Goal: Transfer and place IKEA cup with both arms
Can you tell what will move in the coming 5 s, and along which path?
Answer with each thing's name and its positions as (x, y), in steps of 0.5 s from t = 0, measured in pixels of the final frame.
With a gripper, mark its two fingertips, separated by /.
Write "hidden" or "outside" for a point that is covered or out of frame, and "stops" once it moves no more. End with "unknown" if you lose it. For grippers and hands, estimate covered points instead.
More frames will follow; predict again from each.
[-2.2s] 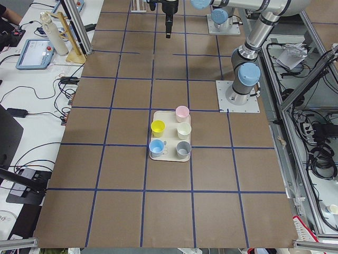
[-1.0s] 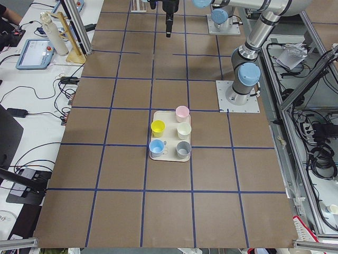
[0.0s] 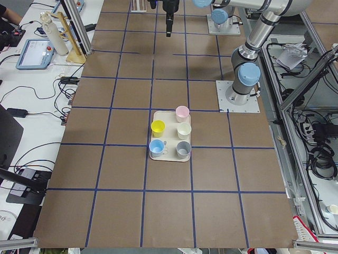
robot's left gripper: (168, 37)/(169, 26) (168, 36)/(169, 25) (169, 34)/(169, 22) (171, 35)/(168, 19) (173, 35)/(169, 19) (172, 32)/(167, 16) (173, 31)/(169, 16) (175, 26)/(170, 11) (172, 20)/(168, 5) (174, 18)/(170, 3) (172, 15)/(169, 1)
robot's right gripper: outside outside outside outside (166, 1)/(168, 2) outside/(167, 1) outside/(169, 2) stops

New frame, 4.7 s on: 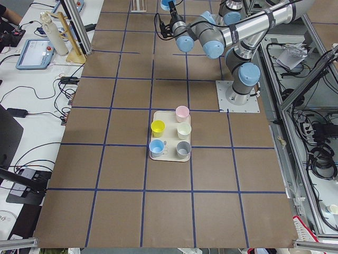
light blue cup: (167, 4) (167, 4) (167, 5) (168, 5) (169, 4) (171, 2) (175, 5) (177, 31) (178, 59) (173, 83) (164, 98)
robot's left gripper: (174, 17)/(170, 2) (172, 14)/(168, 1) (172, 13)/(168, 1) (171, 10)/(169, 4) (171, 7)/(171, 6) (171, 6)/(171, 5) (174, 10)/(174, 10) (180, 32)/(180, 32) (179, 63)/(179, 63) (172, 89)/(172, 88) (162, 103)/(162, 103)
robot's right gripper: outside/(171, 4) outside/(170, 4) outside/(171, 5) outside/(171, 5) outside/(171, 5) outside/(170, 5) outside outside outside outside outside

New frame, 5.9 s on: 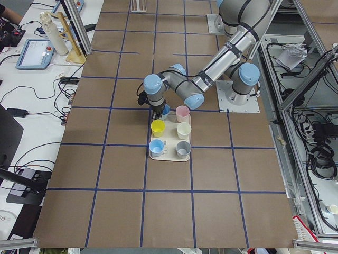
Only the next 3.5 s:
robot's left gripper: (161, 117)/(161, 116) (161, 117)/(161, 117) (161, 117)/(161, 116) (159, 119)/(162, 114) (155, 106)/(162, 93) (155, 74)/(159, 63) (155, 43)/(156, 33) (160, 36)/(161, 26)

